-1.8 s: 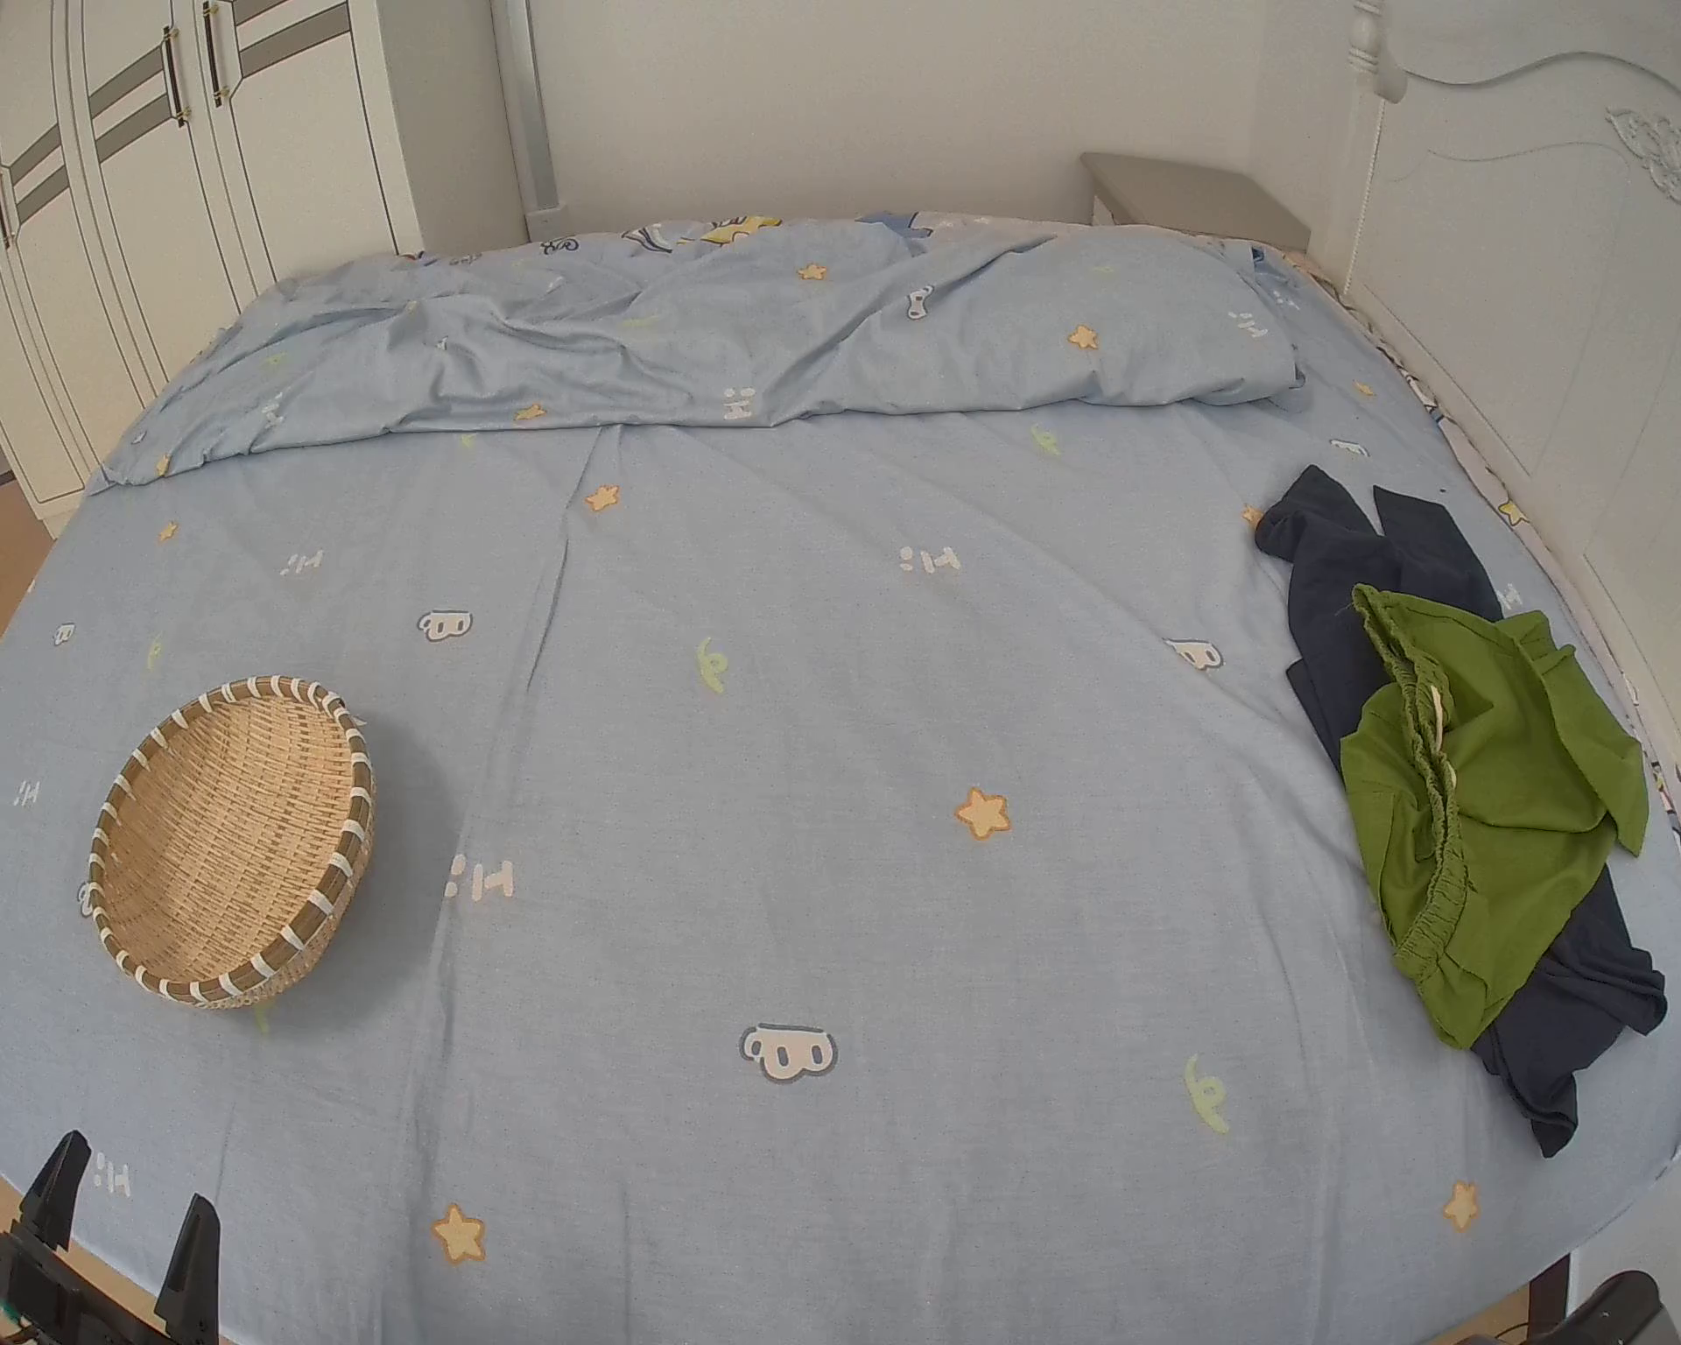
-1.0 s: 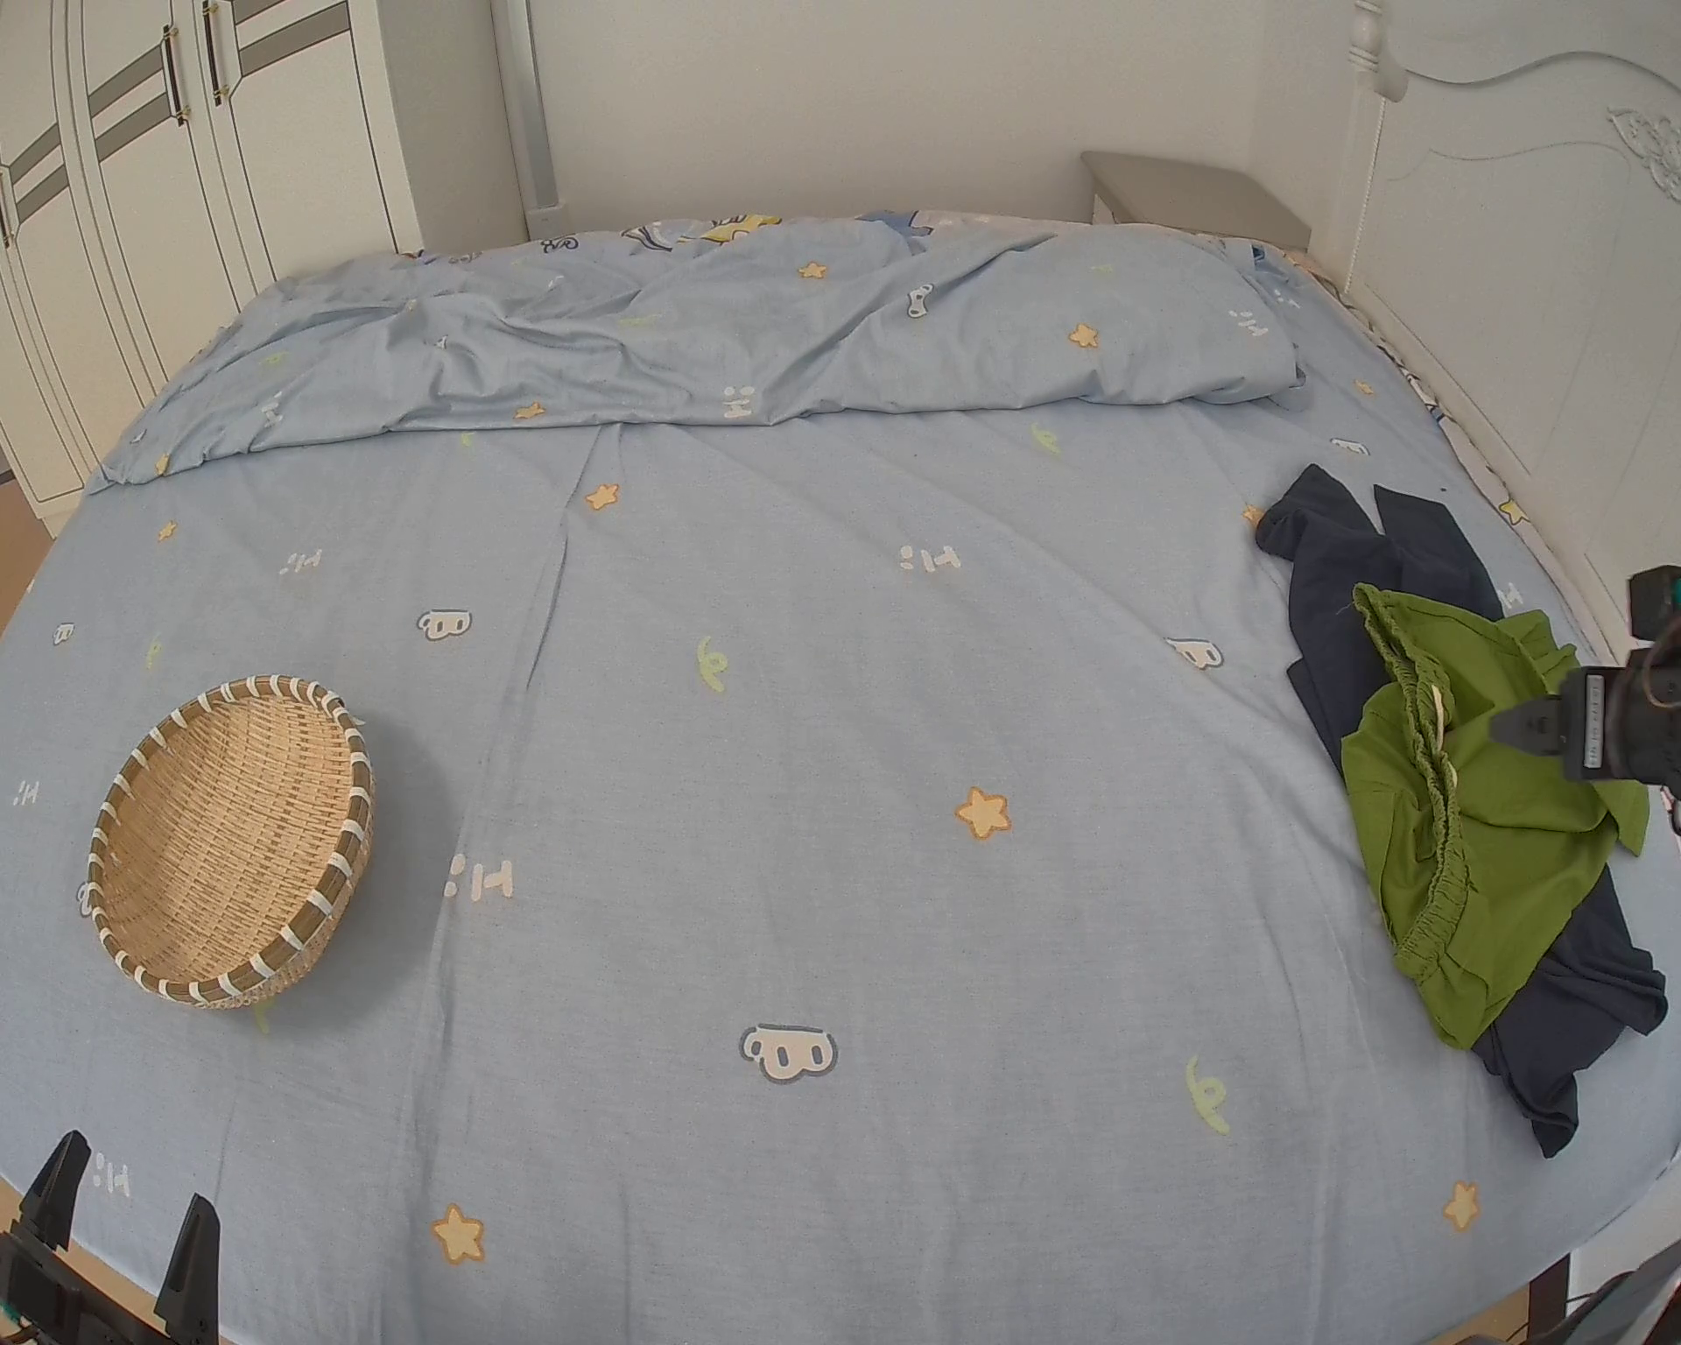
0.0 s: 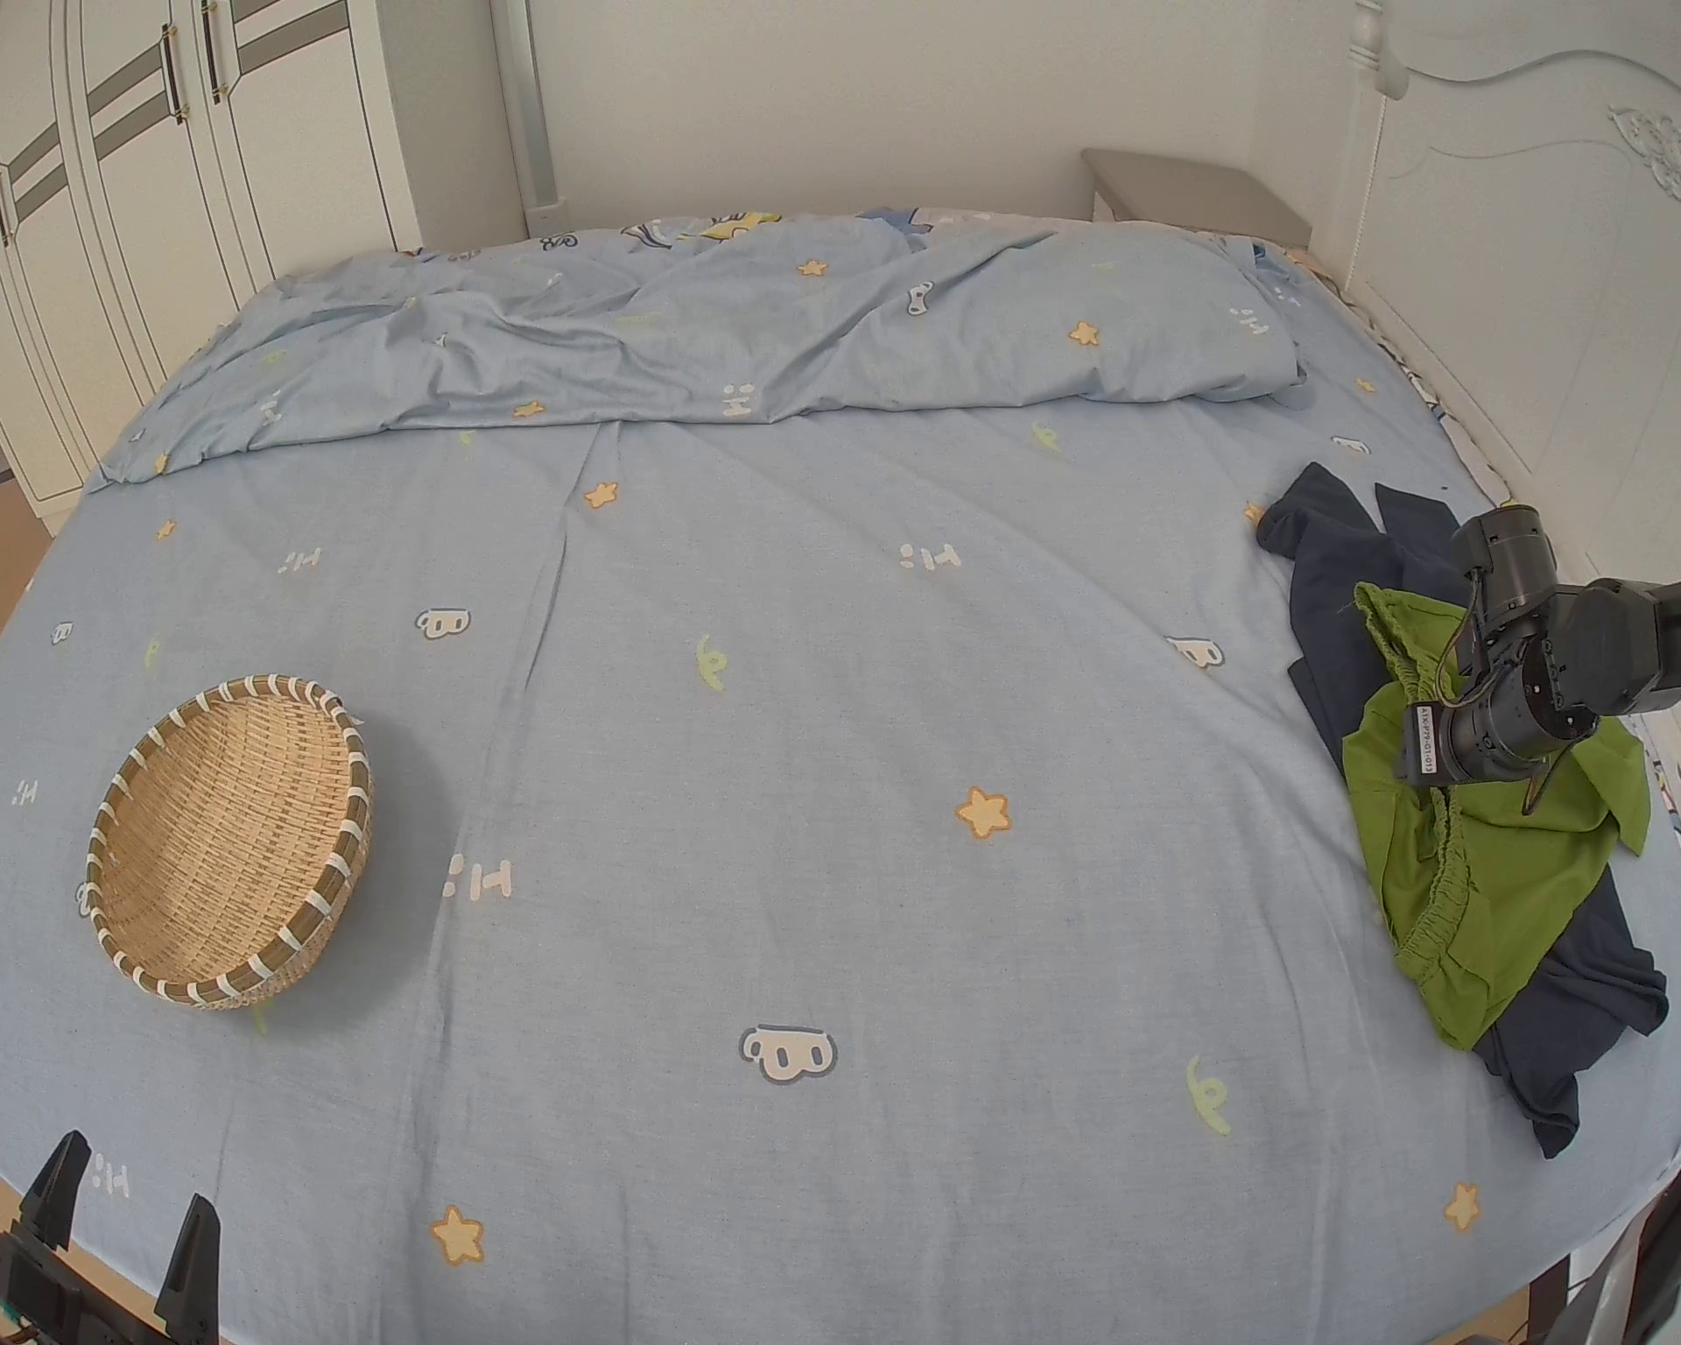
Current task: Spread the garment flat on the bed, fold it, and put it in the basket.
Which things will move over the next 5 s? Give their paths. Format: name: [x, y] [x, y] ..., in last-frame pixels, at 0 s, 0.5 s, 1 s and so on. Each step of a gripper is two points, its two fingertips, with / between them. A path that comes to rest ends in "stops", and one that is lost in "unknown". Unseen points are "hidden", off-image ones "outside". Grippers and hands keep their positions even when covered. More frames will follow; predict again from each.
green drawstring shorts: [1481, 796] [1481, 796] [1432, 788] [1318, 822] [1114, 921] [1079, 945] [1044, 968] [1030, 977] stops
robot's left gripper: [75, 1127]/[195, 1193] [76, 1127]/[195, 1193] [75, 1127]/[195, 1193] [75, 1127]/[195, 1193] [75, 1127]/[195, 1193] [76, 1126]/[196, 1194] [54, 1109]/[171, 1179] [101, 1064]/[171, 1195] [426, 1110]/[488, 1153] [657, 1207]/[761, 1223] [714, 1226]/[822, 1225]
robot's right gripper: [1394, 772]/[1465, 763] [1415, 776]/[1427, 775] [1391, 699]/[1403, 701] [1181, 604]/[1198, 611] [786, 842]/[809, 844] [699, 964]/[855, 957] [757, 953]/[953, 950] [867, 704]/[1057, 761] [1049, 580]/[1181, 694] [1247, 669]/[1312, 773] [1336, 663]/[1374, 771]

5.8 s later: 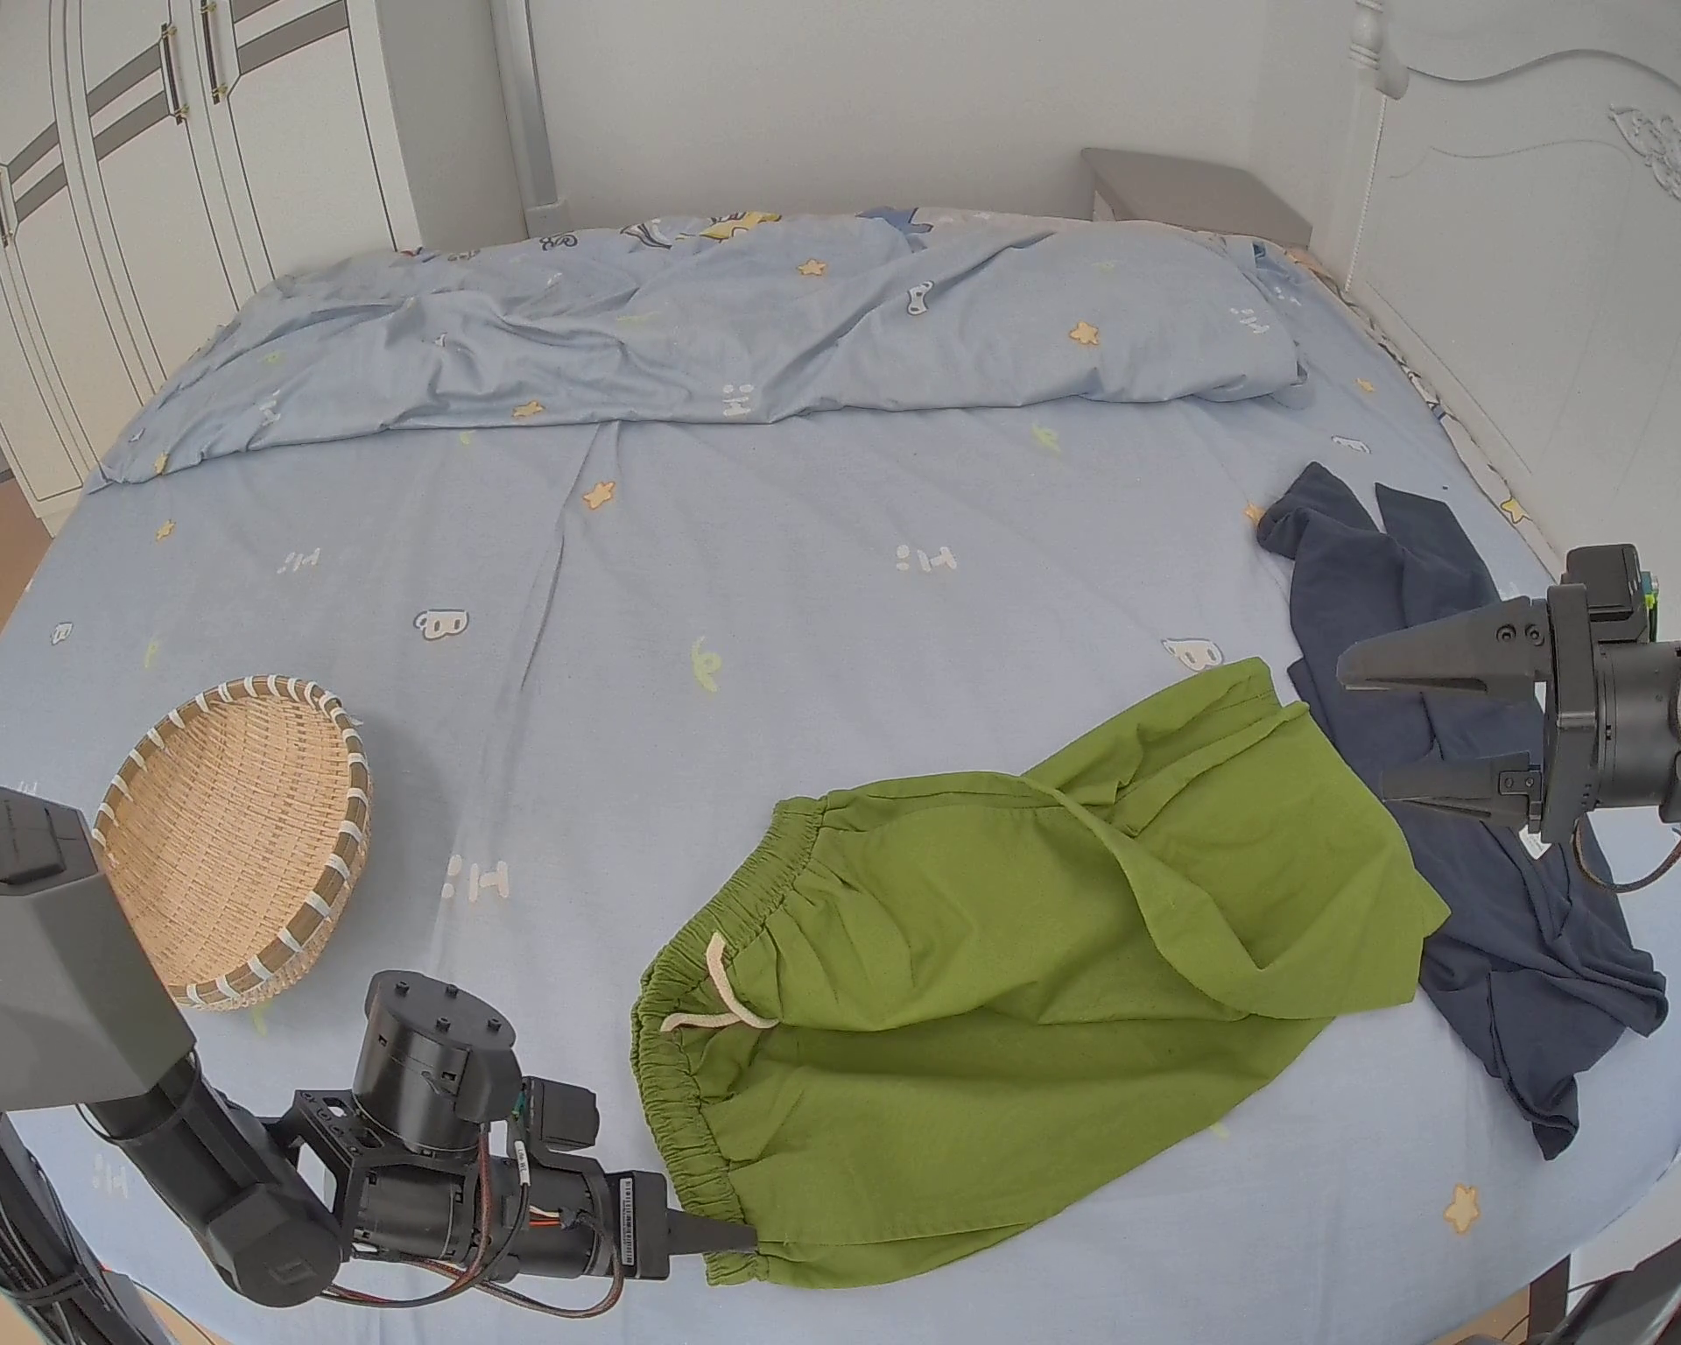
green drawstring shorts: [1030, 977] [957, 1008] [898, 1027] [875, 1030] [862, 1038] [859, 1045] [859, 1045] [859, 1045] [859, 1045] [859, 1045] [838, 1030]
robot's left gripper: [734, 1227]/[745, 1227] [582, 1242]/[590, 1239] [481, 1230]/[488, 1228] [459, 1215]/[465, 1212] [432, 1221]/[438, 1218] [387, 1221]/[457, 1199] [350, 951]/[422, 909] [508, 763]/[600, 702] [574, 861]/[673, 821] [629, 867]/[637, 863] [574, 788]/[583, 784]
robot's right gripper: [1337, 676]/[1377, 782] [1311, 865]/[1364, 917] [1331, 1062]/[1395, 1064] [1328, 1094]/[1393, 1089] [1321, 1110]/[1387, 1101] [1319, 1113]/[1385, 1104] [1325, 1036]/[1389, 1030] [1331, 904]/[1391, 896] [1318, 905]/[1378, 892] stops

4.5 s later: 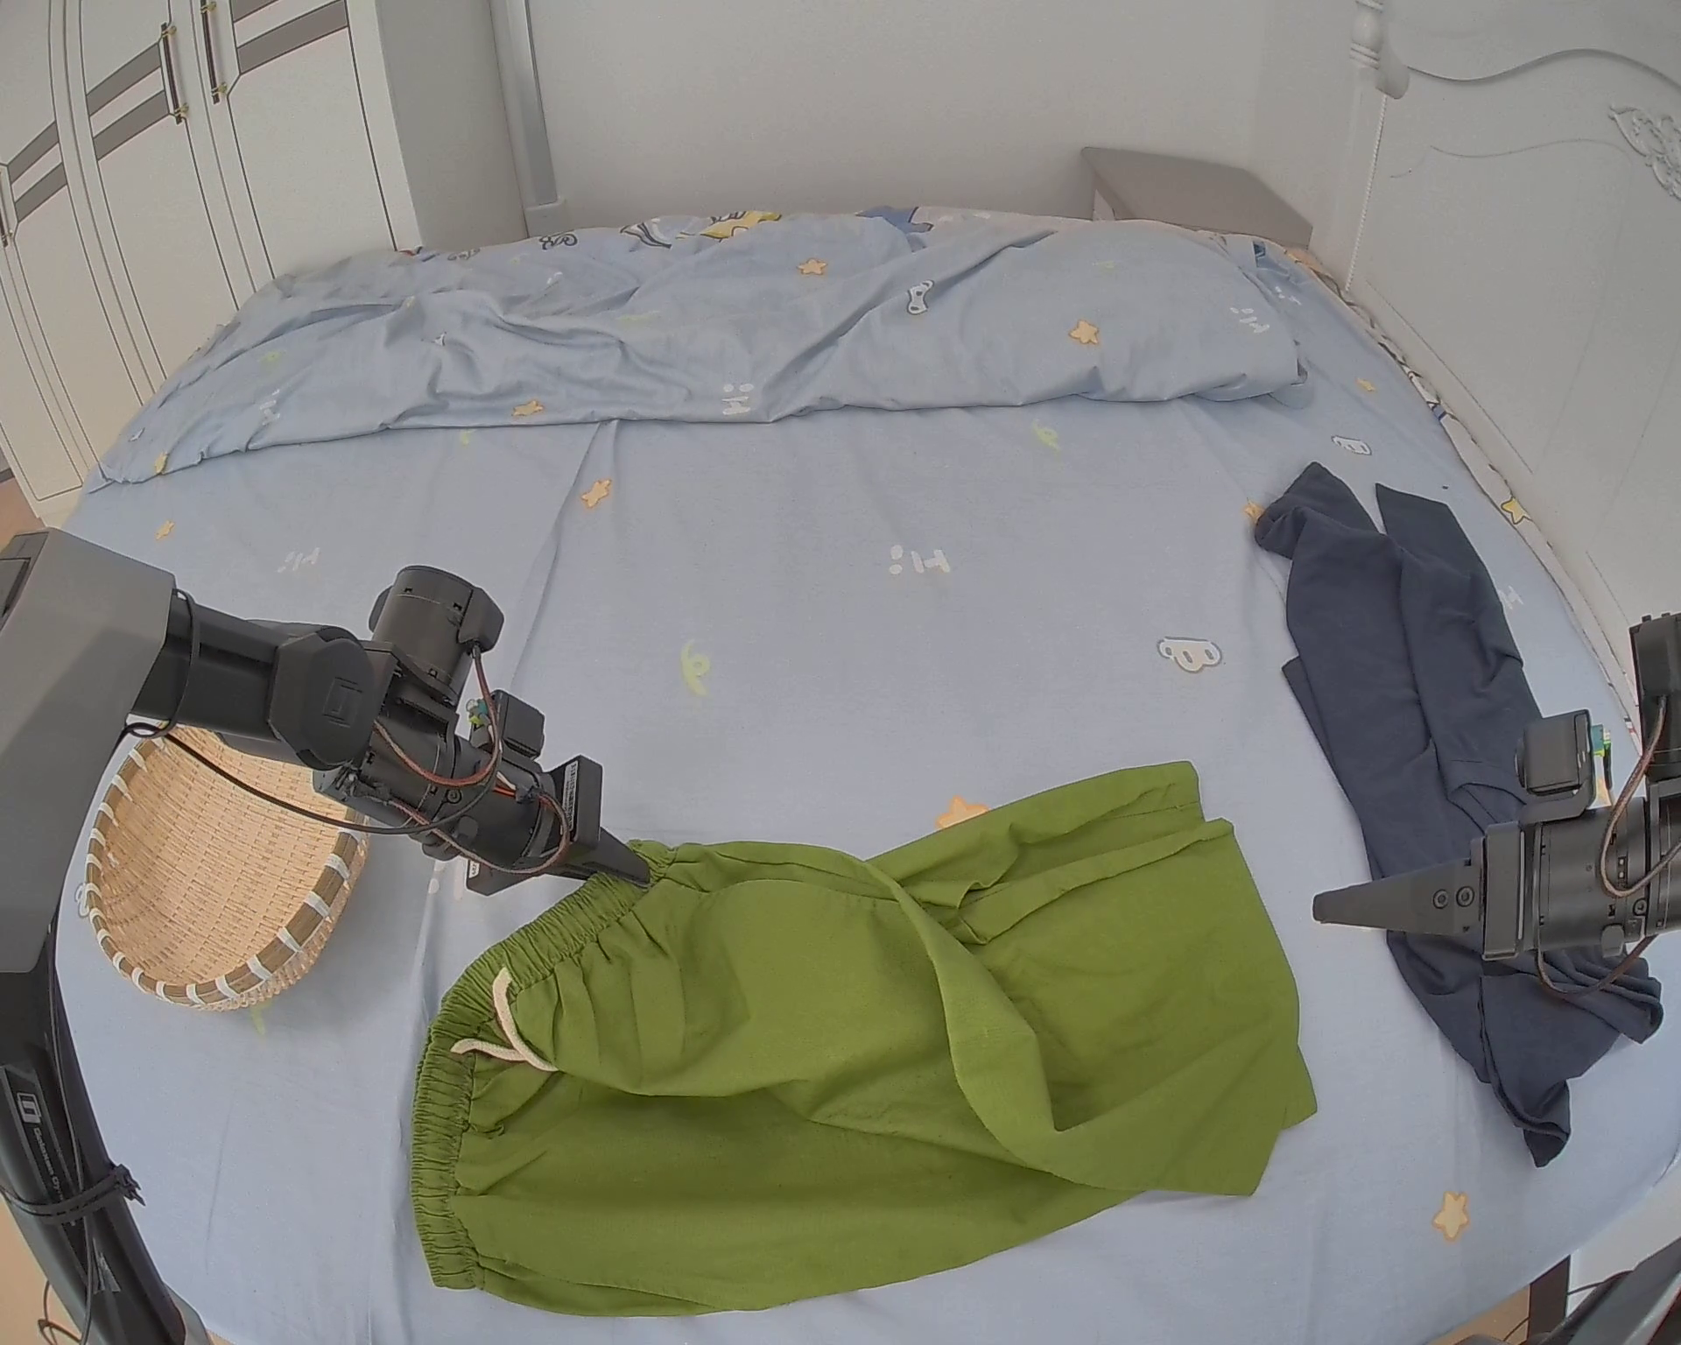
green drawstring shorts: [859, 1045] [838, 1030] [817, 996] [817, 996] [817, 996] [817, 995] [818, 994] [819, 993] [830, 957] [840, 899] [837, 852]
robot's left gripper: [629, 867]/[637, 863] [574, 788]/[583, 784] [501, 720]/[508, 715] [502, 719]/[510, 713] [503, 716]/[511, 710] [503, 718]/[511, 712] [503, 719]/[511, 713] [501, 719]/[509, 713] [490, 707]/[498, 701] [462, 659]/[469, 654] [428, 619]/[434, 613]
robot's right gripper: [1311, 911]/[1373, 899] [1311, 910]/[1373, 898] [1296, 939]/[1362, 917] [1197, 1053]/[1293, 982] [1088, 1126]/[1213, 1020] [1069, 1130]/[1198, 1025] [1115, 1099]/[1149, 1072] [1145, 1034]/[1154, 1027] [1183, 786]/[1191, 781] [1194, 498]/[1201, 497] [1139, 474]/[1146, 474]

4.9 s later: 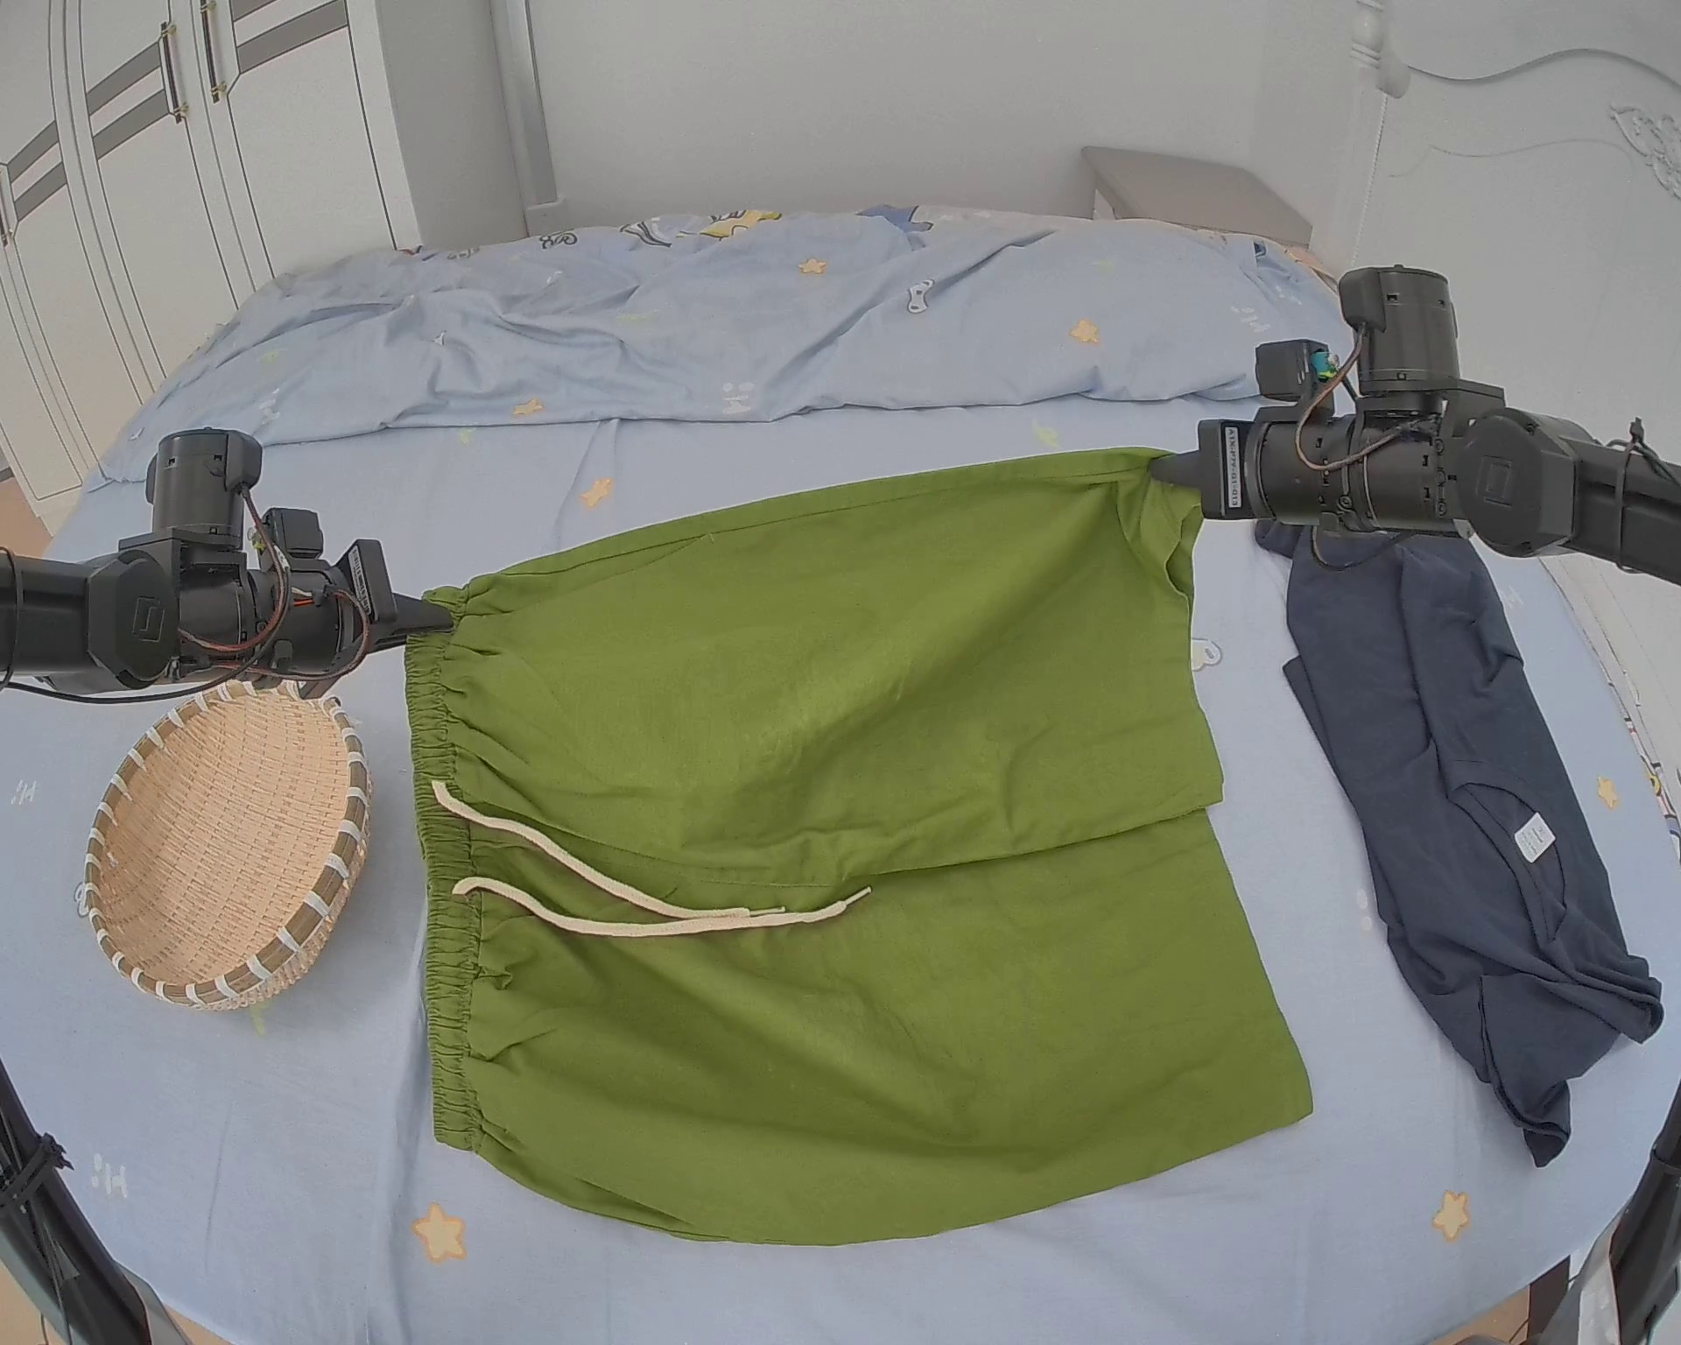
green drawstring shorts: [838, 849] [835, 864] [837, 887] stops
robot's left gripper: [431, 618]/[437, 613] [429, 626]/[435, 621] [424, 642]/[463, 610] [412, 648]/[485, 588] [419, 671]/[493, 591] [416, 868]/[481, 786] [426, 1199]/[492, 1185] [437, 1171]/[498, 1146] [450, 1114]/[511, 1085] [473, 1101]/[480, 1098] [437, 1138]/[442, 1135]
robot's right gripper: [1148, 474]/[1155, 474] [1113, 520]/[1120, 520] [1087, 598]/[1104, 597] [1054, 601]/[1148, 596] [1144, 471]/[1231, 492] [1245, 615]/[1307, 671] [1338, 876]/[1343, 948] [1376, 908]/[1357, 968] [1389, 909]/[1365, 966] [1390, 911]/[1365, 967] [1348, 1022]/[1340, 1064]

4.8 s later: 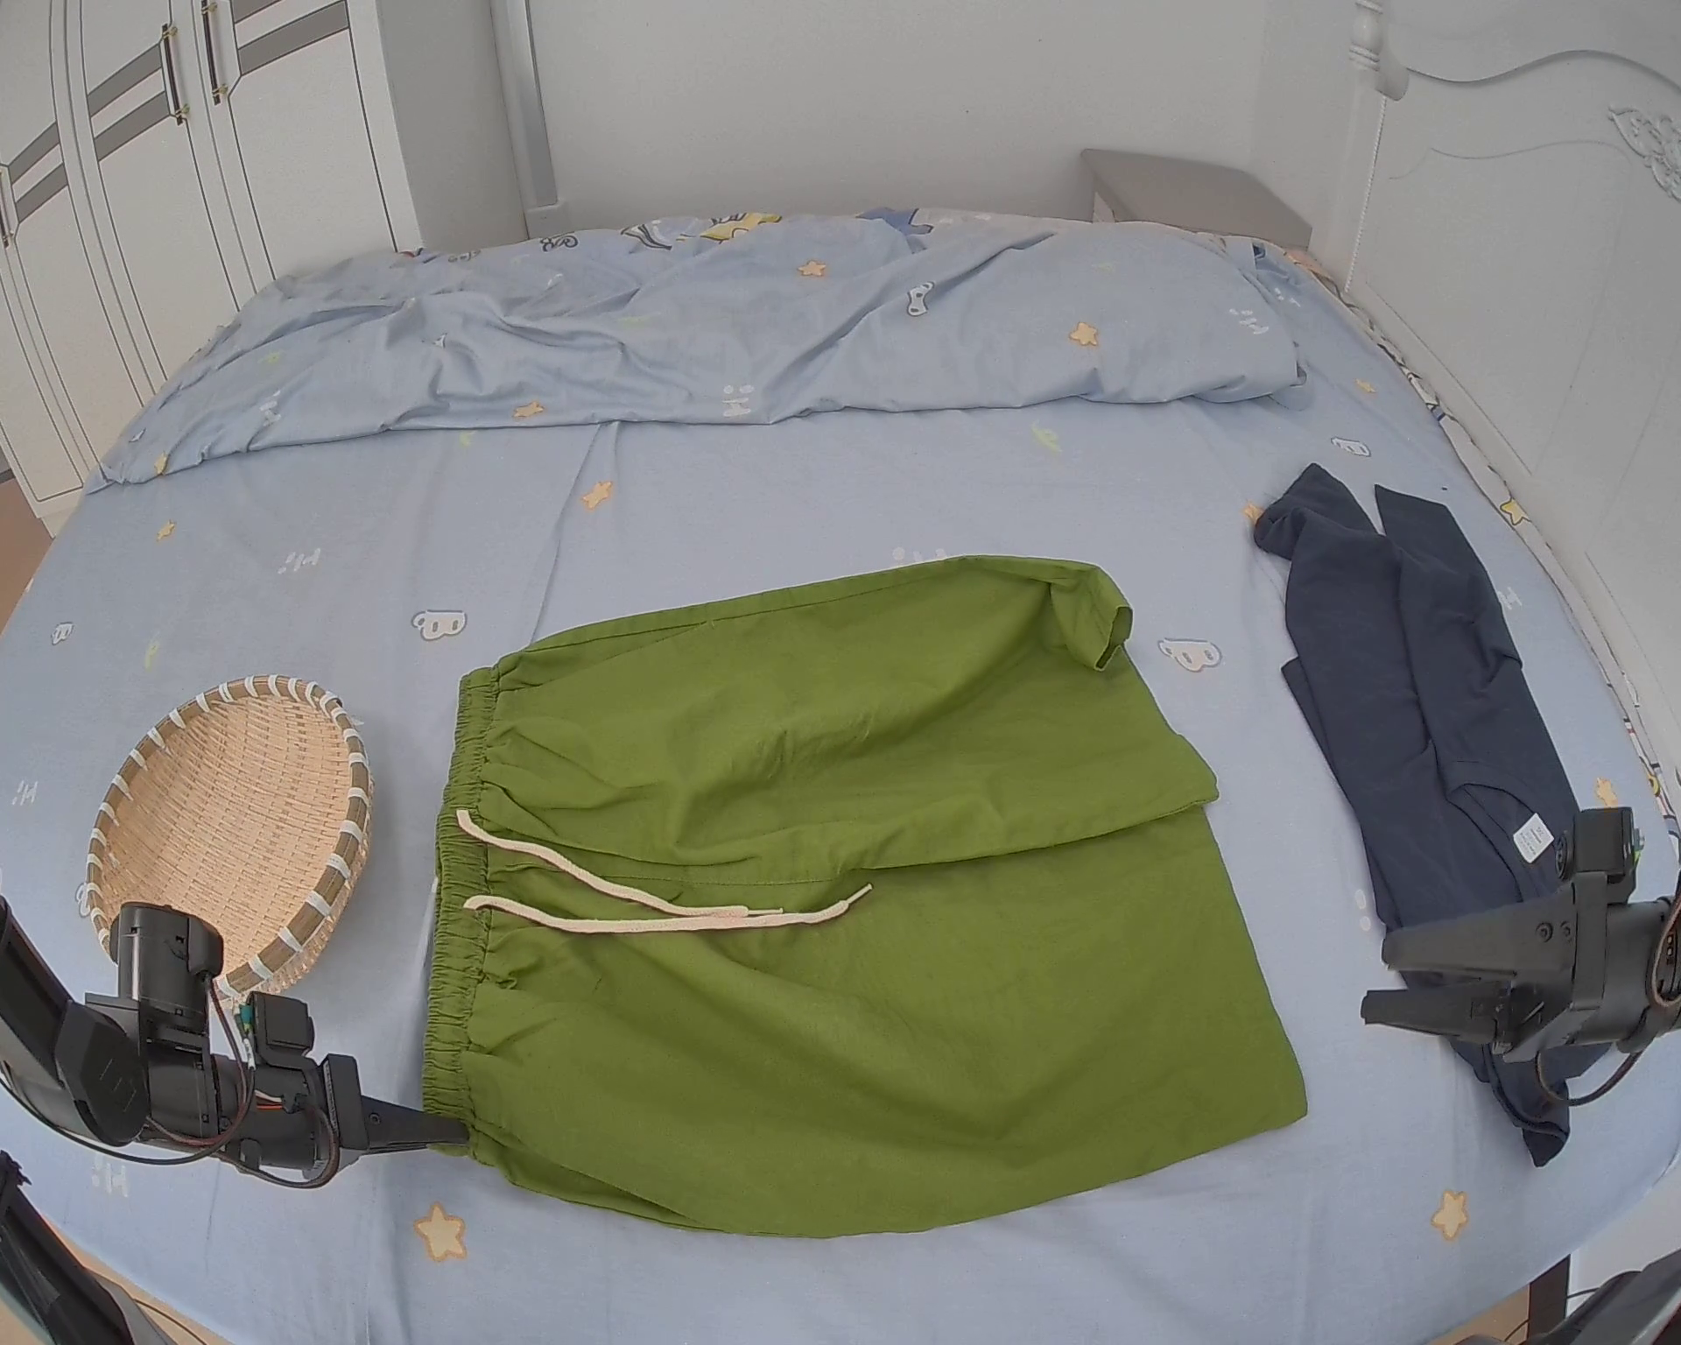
green drawstring shorts: [843, 896] [840, 901] [839, 903] [838, 904] [838, 904] [838, 904] [838, 904] [844, 927] [855, 965] [860, 993] [856, 1004]
robot's left gripper: [450, 1125]/[455, 1122] [434, 1154]/[439, 1152] [436, 1170]/[441, 1168] [434, 1166]/[439, 1164] [436, 1164]/[441, 1162] [435, 1166]/[440, 1164] [434, 1168]/[440, 1166] [426, 1190]/[431, 1186] [414, 1220]/[419, 1217] [382, 1253]/[387, 1250] [383, 1283]/[389, 1280]
robot's right gripper: [1378, 954]/[1358, 1006] [1301, 1083]/[1315, 1101] [1283, 1087]/[1310, 1113] [1267, 1068]/[1298, 1103] [1241, 1078]/[1273, 1112] [1245, 1060]/[1261, 1102] [1257, 1076]/[1258, 1080] [1298, 1110]/[1299, 1114] [1326, 1205]/[1328, 1208] [1318, 1261]/[1321, 1263] [1315, 1280]/[1319, 1281]

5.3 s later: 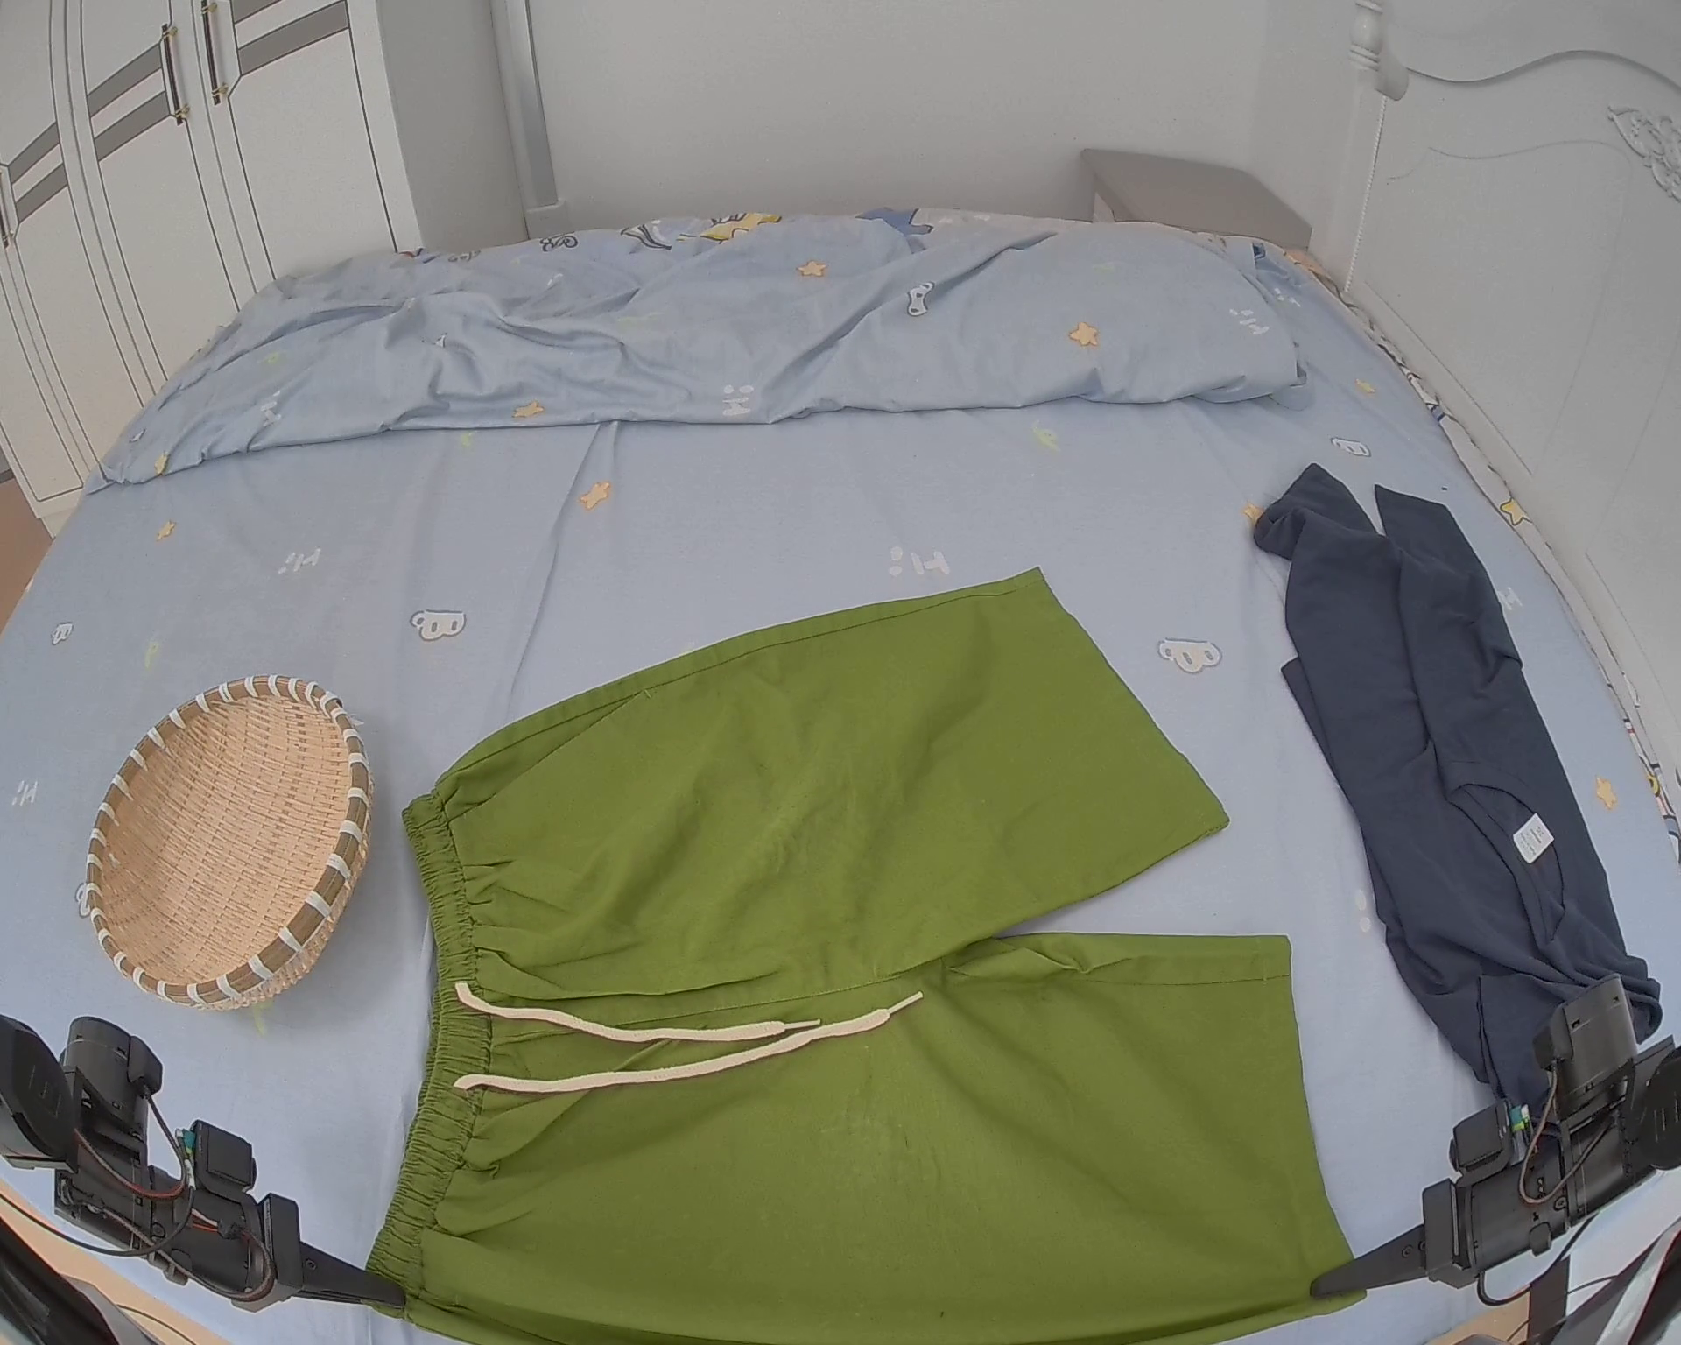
robot's left gripper: [380, 1287]/[387, 1285] [350, 1296]/[415, 1275] [293, 1171]/[349, 1135] [317, 934]/[373, 872] [342, 922]/[399, 854] [346, 926]/[404, 859] [347, 928]/[404, 860] [346, 929]/[403, 861] [345, 931]/[402, 862] [345, 932]/[401, 862] [342, 969]/[398, 898]
robot's right gripper: [1314, 1287]/[1317, 1288] [1288, 1281]/[1342, 1290] [1340, 1101]/[1384, 1115] [1295, 728]/[1335, 782] [1175, 751]/[1222, 809] [1160, 766]/[1207, 825] [1171, 804]/[1184, 820] [1186, 849]/[1190, 855] [1221, 875]/[1226, 881] [1252, 906]/[1259, 915] [1259, 882]/[1295, 931]

